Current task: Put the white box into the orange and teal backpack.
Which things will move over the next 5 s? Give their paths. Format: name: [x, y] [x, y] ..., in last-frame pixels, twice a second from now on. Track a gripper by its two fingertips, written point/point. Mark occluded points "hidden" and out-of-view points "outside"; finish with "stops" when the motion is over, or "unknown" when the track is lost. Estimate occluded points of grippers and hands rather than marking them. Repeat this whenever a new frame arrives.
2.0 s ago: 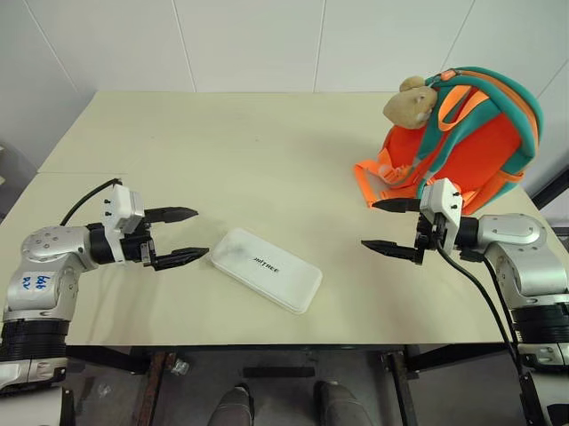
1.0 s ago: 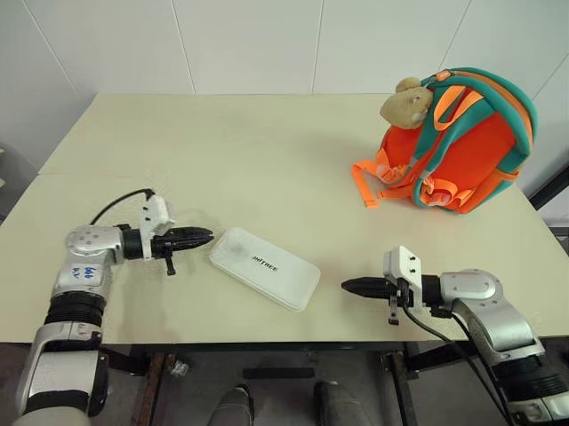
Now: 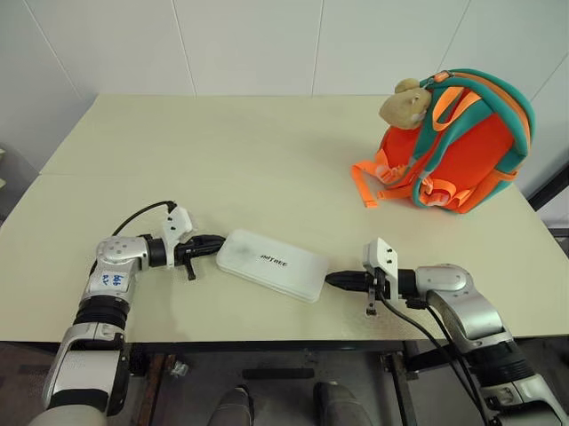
white box: [272, 265] [282, 259] [287, 257] [289, 260] [288, 260] [285, 259] [276, 254] [266, 249] [260, 248] [253, 255] [237, 242]
orange and teal backpack: [461, 142] [461, 142] [461, 142] [461, 142] [461, 142] [461, 142] [461, 142] [461, 142] [461, 142] [455, 136] [429, 135]
beige plush bear zipper charm: [408, 105] [408, 105] [408, 105] [408, 105] [408, 105] [408, 105] [408, 105] [408, 105] [408, 105] [401, 97] [372, 101]
left gripper: [226, 238]/[226, 242] [231, 244]/[231, 250] [230, 244]/[234, 255] [224, 236]/[235, 248] [236, 245]/[245, 249] [246, 249]/[255, 248] [241, 249]/[249, 247] [236, 249]/[243, 247] [234, 253]/[240, 250] [227, 261]/[233, 258] [214, 251]/[219, 248]
right gripper: [325, 276]/[325, 280] [334, 259]/[334, 263] [343, 243]/[342, 255] [356, 237]/[353, 265] [350, 244]/[348, 276] [337, 248]/[334, 281] [372, 226]/[362, 256] [407, 204]/[389, 231] [451, 166]/[420, 187] [413, 130]/[384, 146] [382, 124]/[361, 133]

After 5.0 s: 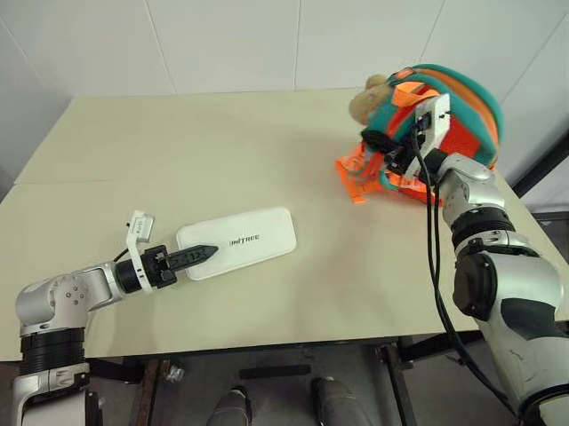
white box: [237, 242] [202, 224] [201, 210] [200, 196] [226, 204] [276, 209] hidden hidden hidden hidden hidden
orange and teal backpack: [429, 135] [350, 166] [349, 189] [347, 211] [345, 222] [345, 220] [348, 220] [345, 222] stops
beige plush bear zipper charm: [372, 101] [298, 156] [299, 184] [299, 212] [300, 230] [293, 224] [288, 221] [271, 227] [282, 220] [298, 230] [298, 230]
left gripper: [214, 251]/[219, 248] [183, 236]/[185, 232] [177, 228]/[179, 222] [171, 221]/[174, 213] [191, 222]/[196, 220] [254, 203]/[260, 219] [303, 199]/[307, 215] [289, 192]/[287, 226] [246, 201]/[241, 246] [269, 197]/[269, 259] [292, 207]/[299, 271]
right gripper: [382, 124]/[361, 133] [331, 170]/[321, 176] [335, 204]/[327, 212] [340, 238]/[332, 247] [339, 252]/[332, 263] [337, 253]/[330, 264] stops

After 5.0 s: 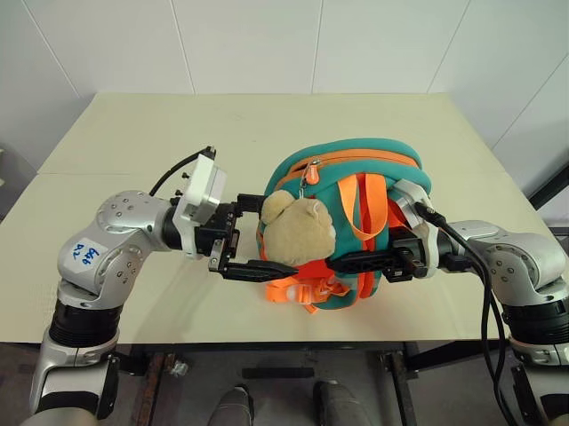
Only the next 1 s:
beige plush bear zipper charm: [298, 230] [259, 205] [231, 244]
left gripper: [292, 207]/[299, 271] [252, 192]/[259, 229] [227, 237]/[232, 261]

